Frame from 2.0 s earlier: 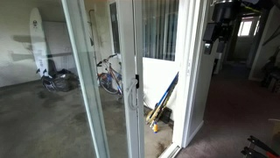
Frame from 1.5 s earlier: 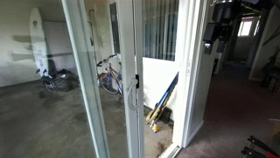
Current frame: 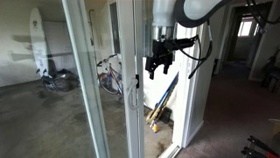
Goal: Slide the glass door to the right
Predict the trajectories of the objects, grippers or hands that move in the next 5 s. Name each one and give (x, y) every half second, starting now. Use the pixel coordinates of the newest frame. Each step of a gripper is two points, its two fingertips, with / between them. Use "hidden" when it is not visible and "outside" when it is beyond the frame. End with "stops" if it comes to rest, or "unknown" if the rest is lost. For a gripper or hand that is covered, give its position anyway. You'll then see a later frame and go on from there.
gripper: (165, 74)/(153, 78) (153, 76)/(140, 79) (149, 78)/(136, 82) (147, 78)/(134, 81) (146, 78)/(133, 80) (146, 82)/(132, 83) (147, 81)/(133, 82) (162, 74)/(150, 72) (162, 76)/(150, 74) (160, 80)/(147, 79) (154, 82)/(141, 81)

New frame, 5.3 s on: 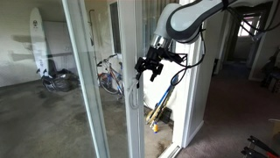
gripper: (151, 81)/(138, 79) (147, 82)/(134, 79) (145, 84)/(132, 82) (146, 84)/(132, 82) (147, 84)/(133, 81) (152, 83)/(138, 80) stops

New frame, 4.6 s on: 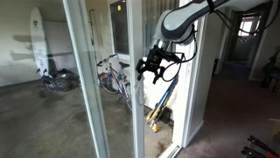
gripper: (153, 84)/(139, 81) (154, 83)/(140, 80) (171, 74)/(159, 71) (178, 77)/(167, 74) (176, 84)/(164, 82) (169, 85)/(157, 84) (164, 82)/(152, 80) (158, 80)/(145, 77) (154, 78)/(141, 74) stops

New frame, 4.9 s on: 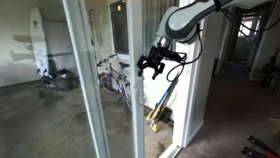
gripper: (153, 79)/(140, 76) (153, 79)/(140, 77) (153, 80)/(140, 77) (151, 83)/(138, 80) (150, 84)/(137, 82) (150, 83)/(137, 81) (151, 84)/(137, 82) (152, 86)/(138, 85) (153, 85)/(139, 83) (154, 85)/(141, 81) (157, 84)/(144, 80)

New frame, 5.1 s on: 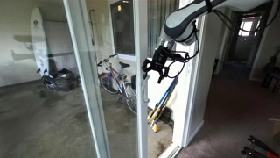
sliding glass door: (74, 79) (77, 79) (80, 79) (81, 79) (83, 78) stops
gripper: (159, 83)/(145, 79) (164, 81)/(151, 77) (170, 79)/(157, 75) (173, 78)/(161, 74) (177, 76)/(165, 71) (190, 73)/(179, 68) (192, 76)/(181, 72) (188, 75)/(177, 71) (183, 75)/(172, 71) (181, 73)/(171, 69) (179, 71)/(168, 67)

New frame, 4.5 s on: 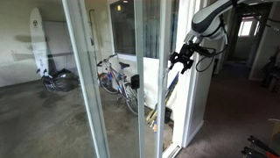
sliding glass door: (84, 78) (84, 78) (84, 78) (84, 78) (84, 78) (84, 78) (84, 78) (84, 78) (86, 78) (89, 77) (96, 77)
gripper: (182, 74)/(171, 70) (179, 71)/(169, 67) (177, 72)/(167, 68) (177, 74)/(166, 70) (178, 73)/(167, 69) (178, 73)/(167, 69) (178, 73)/(167, 70) (177, 79)/(166, 76) (178, 78)/(167, 76) (184, 76)/(173, 74) (190, 73)/(179, 70)

